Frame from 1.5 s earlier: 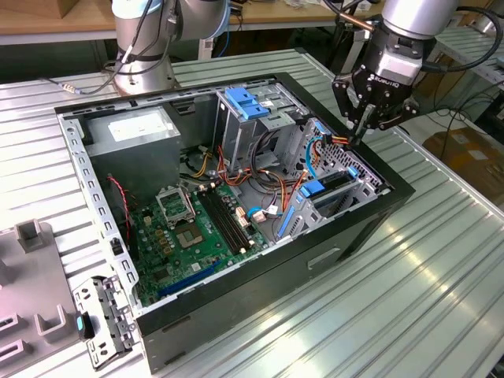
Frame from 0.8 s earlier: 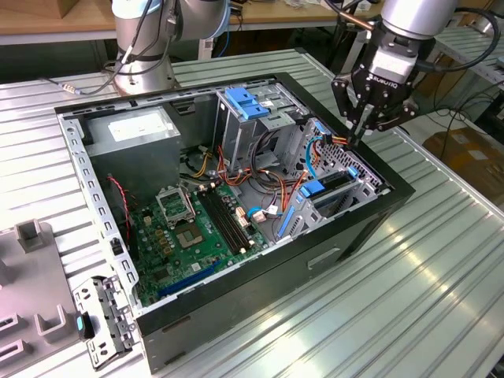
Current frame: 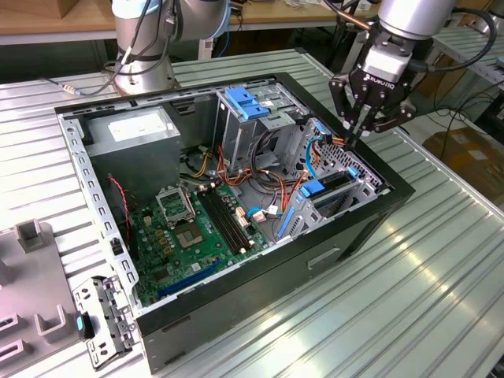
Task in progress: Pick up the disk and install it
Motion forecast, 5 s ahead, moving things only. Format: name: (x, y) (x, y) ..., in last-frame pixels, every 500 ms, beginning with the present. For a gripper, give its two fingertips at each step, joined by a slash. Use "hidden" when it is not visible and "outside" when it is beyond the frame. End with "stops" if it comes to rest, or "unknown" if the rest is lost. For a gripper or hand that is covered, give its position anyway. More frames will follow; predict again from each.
power cable connector: (343, 143) (343, 143) (343, 143) (342, 143) (342, 143) (340, 145) (338, 148) (337, 150) (335, 153) (334, 155) (334, 158)
gripper: (349, 140)/(353, 142) (349, 140)/(353, 142) (349, 140)/(353, 143) (349, 141)/(352, 143) (348, 141)/(351, 144) (348, 141)/(351, 144) (346, 142)/(349, 145) (344, 144)/(347, 146) (341, 150)/(344, 152) (340, 152)/(343, 155) (342, 155)/(345, 158)

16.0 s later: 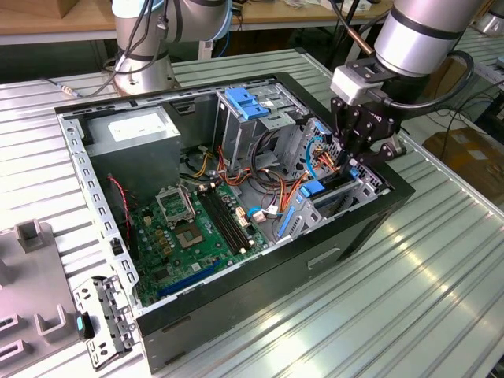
gripper: (341, 163)/(346, 169) (344, 166)/(344, 166) (343, 166)/(344, 166) (343, 166)/(343, 166) (342, 166)/(342, 166) (340, 167)/(340, 167) (339, 167)/(339, 168) (340, 165)/(341, 165) (345, 157)/(345, 158) (348, 151)/(348, 152) (344, 148)/(344, 148)

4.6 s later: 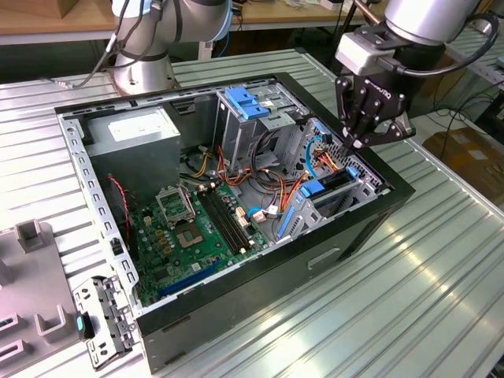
gripper: (348, 151)/(348, 151) (343, 146)/(343, 147) (338, 140)/(338, 141) (330, 133)/(331, 133) (329, 132)/(329, 133) (325, 133)/(331, 138) (326, 137)/(332, 142) (330, 142)/(331, 142) (329, 142)/(335, 146) (331, 145)/(336, 149) (332, 146)/(335, 148)

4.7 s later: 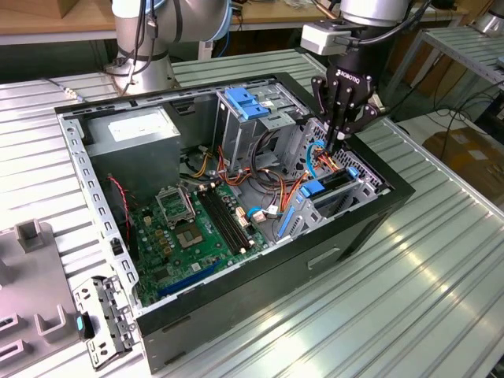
gripper: (332, 146)/(335, 148) (333, 147)/(335, 149) (332, 150)/(335, 152) (330, 151)/(333, 153) (329, 152)/(332, 154) (330, 156)/(333, 158) (332, 160)/(335, 162) (333, 163)/(336, 166) stops

